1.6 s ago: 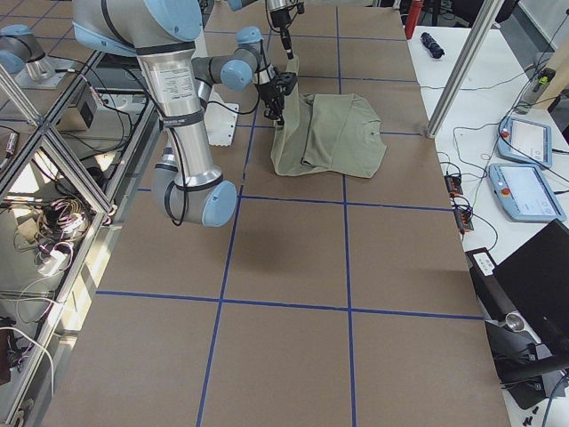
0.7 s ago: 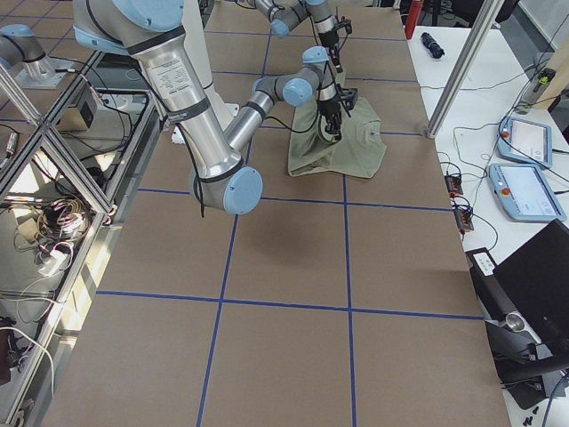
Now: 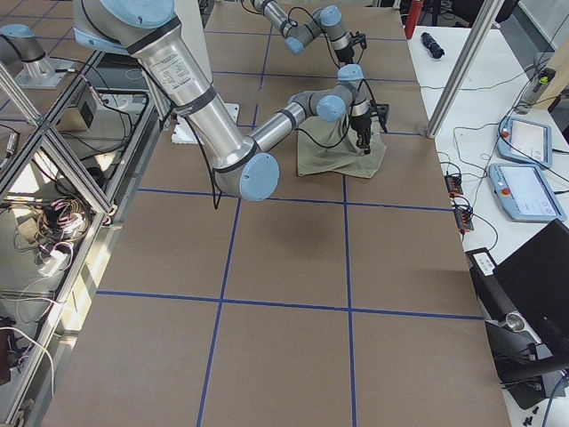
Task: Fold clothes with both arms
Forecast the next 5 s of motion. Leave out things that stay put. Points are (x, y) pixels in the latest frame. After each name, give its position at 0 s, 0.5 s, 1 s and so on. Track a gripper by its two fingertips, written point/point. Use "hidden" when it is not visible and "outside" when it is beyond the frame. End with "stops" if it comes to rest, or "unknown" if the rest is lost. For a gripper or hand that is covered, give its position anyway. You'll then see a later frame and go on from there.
olive green shirt: (341, 136) (341, 136) (341, 135) (340, 135) (340, 135) (340, 135) (340, 135) (340, 135) (344, 126) (354, 111) (359, 109)
robot's left gripper: (356, 83)/(356, 83) (359, 87)/(359, 87) (360, 87)/(359, 91) (344, 70)/(339, 78) (317, 80)/(314, 85) (309, 92)/(308, 96) (308, 95)/(308, 97) (306, 97)/(306, 97) (328, 80)/(328, 80) (368, 68)/(368, 68) (389, 64)/(389, 65)
robot's right gripper: (367, 153)/(367, 153) (369, 161)/(369, 162) (370, 156)/(368, 163) (367, 146)/(366, 161) (367, 144)/(366, 160) (367, 142)/(366, 158) stops

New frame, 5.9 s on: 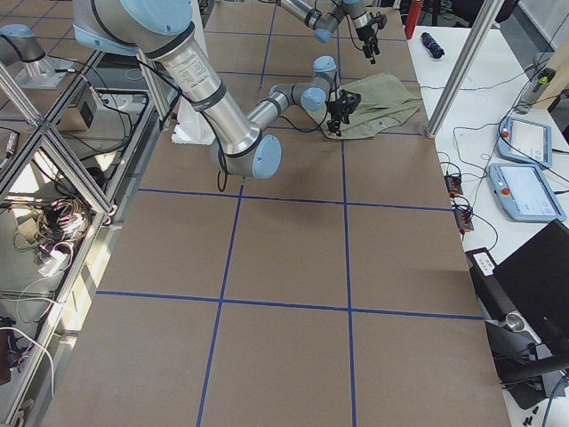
olive green shirt: (367, 106) (367, 106) (368, 106) (368, 106) (368, 106) (353, 113) (336, 123) (329, 126) (325, 127) stops
robot's right gripper: (348, 124)/(340, 136) (342, 129)/(336, 139) (340, 131)/(334, 140) (338, 134)/(336, 138) (336, 135)/(336, 136) (313, 134)/(313, 134) (281, 131)/(280, 131) (269, 129)/(268, 131) (275, 120)/(273, 132) (275, 122)/(279, 132) (276, 130)/(280, 136)

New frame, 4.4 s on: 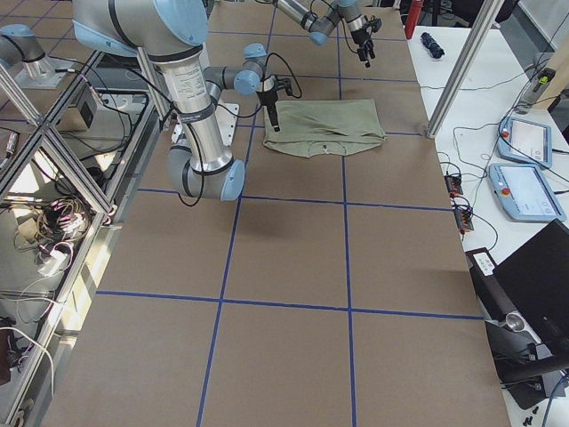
robot's right gripper: (276, 120)/(278, 131) (276, 129)/(280, 135) (276, 131)/(279, 135) (277, 133)/(277, 133) (278, 134)/(278, 134) (277, 130)/(279, 134) (274, 127)/(278, 135) (273, 130)/(276, 137) (274, 134)/(277, 139) (276, 136)/(276, 136) (274, 144)/(274, 145)

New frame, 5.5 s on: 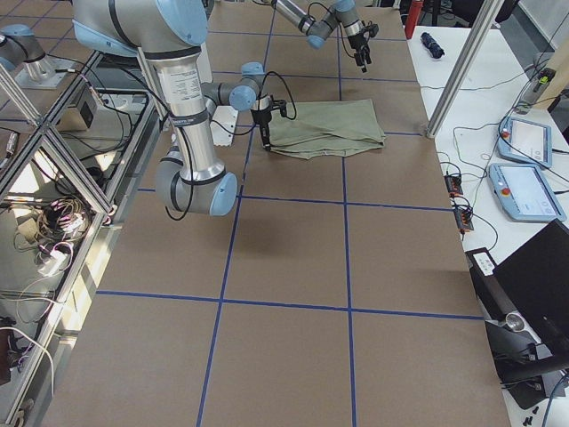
robot's left gripper: (369, 66)/(364, 74) (369, 66)/(364, 74) (367, 67)/(362, 75) (365, 68)/(361, 75) (365, 68)/(360, 75) (365, 68)/(360, 75) (365, 68)/(360, 76) (364, 68)/(360, 76) (362, 69)/(359, 75) (329, 75)/(328, 77) (285, 85)/(287, 86)
robot's right gripper: (269, 146)/(269, 150) (287, 129)/(289, 141) (305, 125)/(307, 136) (316, 130)/(318, 136) (318, 132)/(318, 135) (322, 135)/(322, 135) (325, 148)/(325, 148) (322, 150)/(323, 155) (322, 135)/(324, 150) (310, 128)/(307, 148) (302, 128)/(295, 148)

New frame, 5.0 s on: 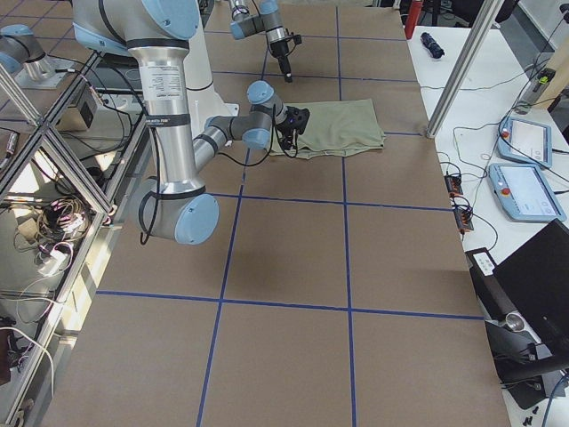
robot's left gripper: (288, 83)/(290, 84) (270, 98)/(275, 99) (267, 104)/(272, 105) (265, 105)/(270, 106) (263, 106)/(268, 107) stops
robot's right gripper: (302, 128)/(295, 148) (301, 127)/(294, 147) (301, 127)/(294, 147) (301, 127)/(294, 147) (301, 127)/(293, 147) (299, 127)/(292, 147) (299, 126)/(292, 146) (297, 126)/(290, 145) (291, 126)/(281, 143) (280, 132)/(269, 147) (278, 134)/(267, 149)

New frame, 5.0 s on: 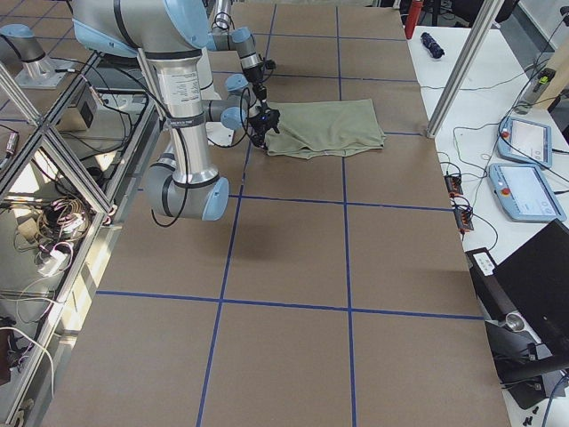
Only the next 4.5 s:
olive green shirt: (323, 129) (323, 129) (323, 129) (323, 129) (323, 128) (319, 125) (315, 124) (310, 123) stops
robot's left gripper: (265, 109)/(265, 109) (265, 109)/(265, 109) (265, 109)/(265, 109) (265, 109)/(265, 109) (265, 109)/(265, 109) (265, 105)/(265, 106) (255, 75)/(255, 75) (261, 67)/(261, 67) (298, 78)/(298, 78) (316, 88)/(316, 88)
robot's right gripper: (278, 134)/(267, 149) (278, 135)/(267, 149) (278, 137)/(268, 151) (278, 138)/(269, 150) (276, 140)/(273, 145) (275, 137)/(275, 138) (264, 112)/(263, 113) (268, 106)/(267, 107) (297, 115)/(296, 116) (315, 120)/(314, 121)

